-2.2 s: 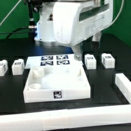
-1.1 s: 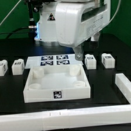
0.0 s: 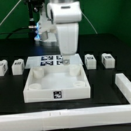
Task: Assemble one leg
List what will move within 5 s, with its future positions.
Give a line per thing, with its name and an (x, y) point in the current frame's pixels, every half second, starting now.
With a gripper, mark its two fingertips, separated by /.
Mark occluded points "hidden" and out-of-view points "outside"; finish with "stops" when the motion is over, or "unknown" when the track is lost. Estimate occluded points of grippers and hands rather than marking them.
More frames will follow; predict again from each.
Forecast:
white square tabletop: (57, 82) (57, 82) (58, 82) (58, 83) (71, 86) (83, 89) (92, 92) stops
robot gripper: (66, 65)/(68, 52) (60, 76)/(60, 64) (60, 76)/(60, 67) (59, 73)/(59, 70) (70, 76)/(70, 73) (81, 79)/(80, 76) (90, 82)/(88, 78) (90, 83)/(87, 75) (90, 80)/(87, 70) (90, 76)/(87, 65) (91, 72)/(88, 59)

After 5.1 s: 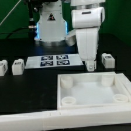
white table leg with tags: (108, 60) (108, 60) (108, 60) (108, 60) (108, 60) (108, 60) (108, 60) (109, 60) (110, 60) (110, 58) (111, 52)
robot gripper: (91, 71)/(88, 58) (95, 67)/(106, 58) (99, 64)/(124, 58) (101, 63)/(127, 58) (102, 63)/(127, 60) (103, 63)/(127, 61) (104, 64)/(127, 62) (104, 64)/(124, 62) (106, 64)/(120, 62) (106, 62)/(116, 60) (107, 54)/(118, 52)

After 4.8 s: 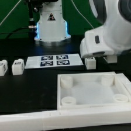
white table leg with tags: (109, 56) (113, 46) (113, 47) (111, 43) (114, 42) (123, 50) (126, 57) (125, 64) (125, 72) (122, 79) (122, 82)
robot gripper: (106, 59)/(116, 57) (108, 47)/(121, 45) (106, 45)/(120, 42) (103, 40)/(118, 36) (106, 38)/(122, 33) (114, 46)/(129, 41) (116, 52)/(130, 47) (116, 60)/(130, 55) (116, 68)/(130, 63) (113, 74)/(130, 69) (113, 78)/(130, 72)

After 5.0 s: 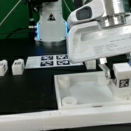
white square tabletop: (91, 92) (94, 93) stops
white table leg with tags: (122, 82) (125, 85) (125, 84) (124, 84) (124, 84) (124, 84) (124, 84) (124, 84) (124, 84) (125, 84) (123, 84)
robot gripper: (113, 78)/(130, 72) (116, 80)/(130, 75) (113, 81)/(130, 75) (108, 82)/(130, 74) (107, 82)/(130, 73) (109, 78)/(130, 69) (108, 73)/(130, 66) (108, 78)/(130, 70) (111, 78)/(130, 71) (114, 76)/(130, 75) (116, 75)/(130, 81)

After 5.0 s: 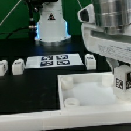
robot gripper: (116, 75)/(130, 81) (121, 74)/(130, 84) (114, 76)/(130, 86) (115, 78)/(130, 85) (115, 79)/(130, 83) (116, 80)/(130, 83) (117, 78)/(130, 87) (115, 77)/(130, 90) (111, 79)/(130, 89) (105, 84)/(130, 82) (108, 86)/(130, 81)

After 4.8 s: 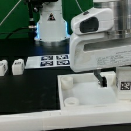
robot gripper: (105, 87)/(130, 79) (112, 84)/(130, 84) (113, 82)/(128, 88) (114, 80)/(125, 92) (110, 83)/(128, 89) (107, 85)/(130, 84) (113, 86)/(130, 83) (115, 84)/(129, 88) (117, 82)/(128, 92) (119, 80)/(128, 94) (117, 78)/(130, 94)

